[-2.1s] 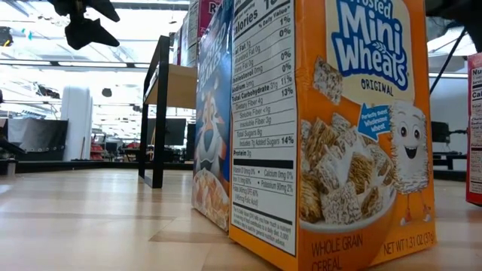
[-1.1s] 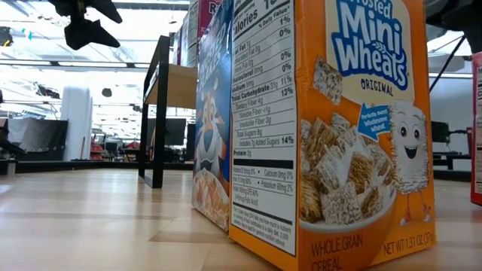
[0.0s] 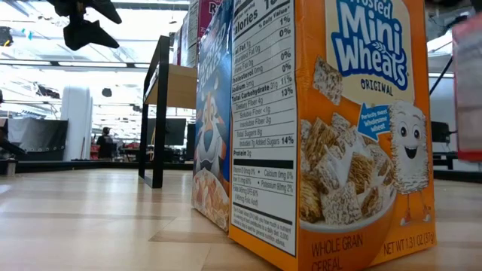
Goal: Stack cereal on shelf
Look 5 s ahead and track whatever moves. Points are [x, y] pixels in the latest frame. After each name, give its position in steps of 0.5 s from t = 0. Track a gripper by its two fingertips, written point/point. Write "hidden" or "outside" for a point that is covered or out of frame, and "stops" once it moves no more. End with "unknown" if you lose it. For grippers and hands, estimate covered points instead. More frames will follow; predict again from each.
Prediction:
robot's left gripper: [120, 46]/[121, 23] [120, 46]/[121, 23] [120, 47]/[123, 27] [121, 48]/[123, 29] [121, 47]/[123, 27] [120, 48]/[124, 28] [121, 49]/[124, 30] [121, 50]/[125, 32] [121, 50]/[125, 32] [120, 51]/[125, 34] [120, 52]/[125, 36]
robot's right gripper: outside outside/[382, 6] [312, 19]/[302, 18] [281, 28]/[274, 26] [268, 27]/[259, 27] [269, 44]/[261, 46] [264, 41]/[254, 42] [253, 38]/[244, 37] [262, 23]/[255, 21] [298, 10]/[294, 17] [298, 40]/[296, 43]

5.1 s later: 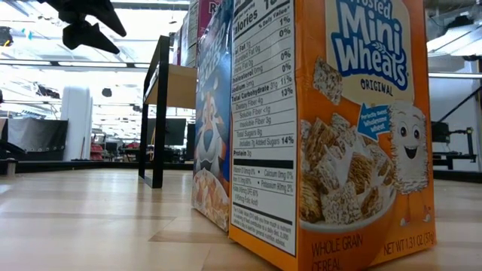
robot's right gripper: [295, 52]/[294, 54] [277, 79]/[277, 80] [275, 76]/[275, 76] [362, 31]/[351, 41] [380, 50]/[370, 69] [372, 35]/[384, 59] [370, 59]/[391, 78] [367, 45]/[389, 73] [371, 54]/[384, 78] [400, 45]/[414, 79] [383, 39]/[406, 69]

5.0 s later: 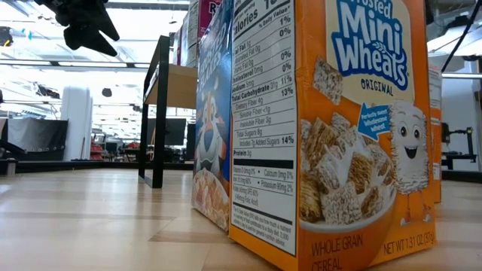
robot's right gripper: [383, 39]/[406, 69] [361, 44]/[394, 69] [364, 66]/[400, 84] [374, 74]/[402, 88] [386, 75]/[409, 88] [382, 53]/[389, 61] outside/[354, 8] [341, 12]/[339, 17] [322, 50]/[315, 51] [319, 52]/[310, 53] [317, 55]/[305, 53]

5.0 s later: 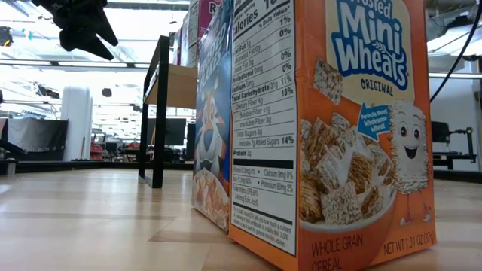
robot's right gripper: [317, 55]/[305, 53] [310, 48]/[301, 43] outside outside outside outside/[301, 27] [341, 45]/[296, 69] [337, 22]/[293, 54] [340, 24]/[295, 57] [336, 40]/[294, 67] [331, 54]/[303, 70]

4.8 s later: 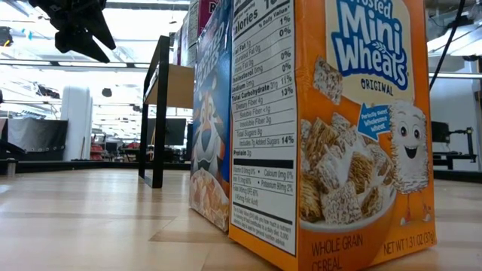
robot's right gripper: [336, 48]/[301, 69] [339, 46]/[316, 59] [325, 2]/[314, 9] [294, 26]/[286, 27] [285, 26]/[277, 27] [283, 26]/[272, 27] [281, 30]/[272, 28] [301, 5]/[298, 4] [307, 36]/[307, 36] [292, 44]/[292, 44] [287, 46]/[287, 46]

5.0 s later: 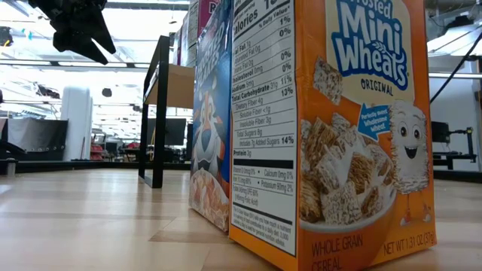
orange Mini-Wheats box: [331, 126] [331, 126] [331, 126] [331, 126] [331, 126] [334, 121] [355, 101] [343, 72] [330, 43] [326, 51] [321, 58]
robot's right gripper: [287, 46]/[287, 46] [357, 25]/[354, 29] outside/[421, 5] outside outside/[320, 38] outside/[328, 31] outside/[362, 4] outside [348, 18]/[338, 20] [335, 35]/[326, 38] [334, 43]/[325, 47]

